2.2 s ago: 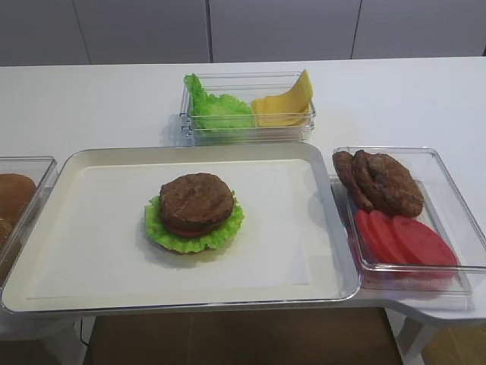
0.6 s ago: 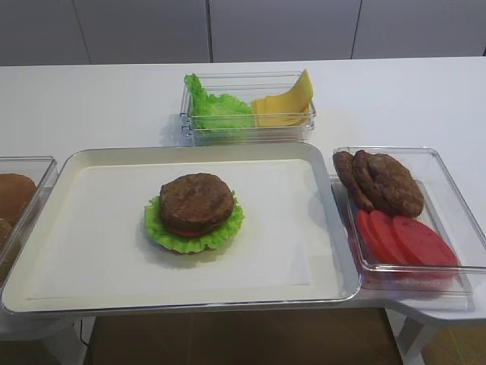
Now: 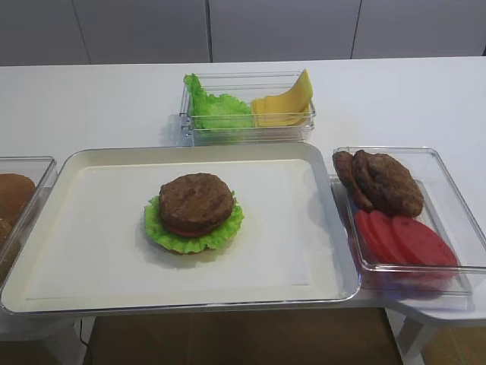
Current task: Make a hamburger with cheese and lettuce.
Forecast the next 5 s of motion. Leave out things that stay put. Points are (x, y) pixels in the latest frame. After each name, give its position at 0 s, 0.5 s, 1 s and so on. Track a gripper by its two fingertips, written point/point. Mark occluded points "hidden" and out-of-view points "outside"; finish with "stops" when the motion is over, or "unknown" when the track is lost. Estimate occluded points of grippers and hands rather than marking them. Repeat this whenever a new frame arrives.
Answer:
yellow cheese slice: (290, 100) (290, 100) (290, 100) (290, 100) (290, 100) (291, 100) (294, 95) (301, 85) (312, 61) (313, 50) (267, 90)
robot's right gripper: outside (416, 67)/(441, 79) (354, 33)/(374, 43) (293, 59)/(310, 65) (296, 66)/(313, 71) (299, 76)/(310, 79) (304, 77)/(305, 77) (305, 65)/(306, 65) (312, 24)/(313, 25) outside (261, 50)/(261, 50)

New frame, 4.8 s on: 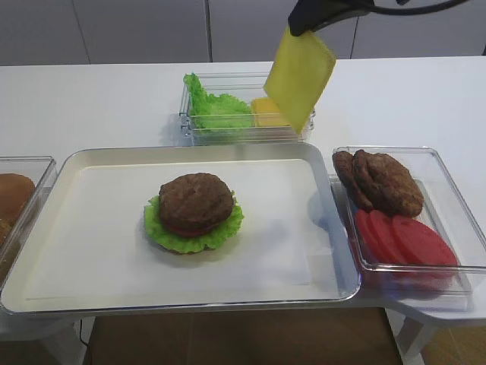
yellow cheese slice: (299, 78) (218, 108) (177, 149) (163, 185) (174, 193) (189, 189) (193, 190) (193, 194) stops
robot's right gripper: (292, 29)/(292, 29) (194, 55)/(195, 55) (149, 102)/(150, 102) (140, 145)/(140, 144) (161, 153)/(161, 153) (179, 145)/(180, 145) (186, 147)/(187, 147) (188, 158)/(188, 158) (178, 164)/(178, 164) (184, 160)/(184, 160) (186, 164)/(186, 164)

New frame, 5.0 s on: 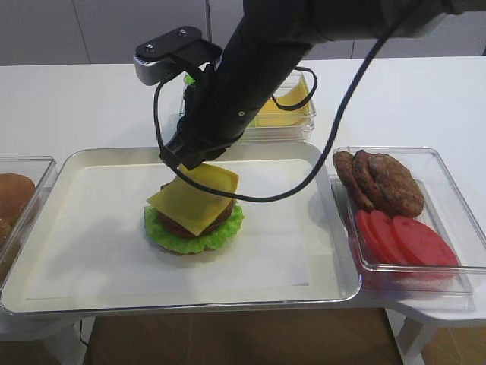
robot's right gripper: (186, 163)/(186, 162) (185, 162)/(185, 162) (185, 164)/(186, 163) (188, 169)/(201, 157) (196, 173)/(217, 155) (301, 129)/(326, 122) (412, 110)/(442, 106) (468, 157)/outside outside outside outside

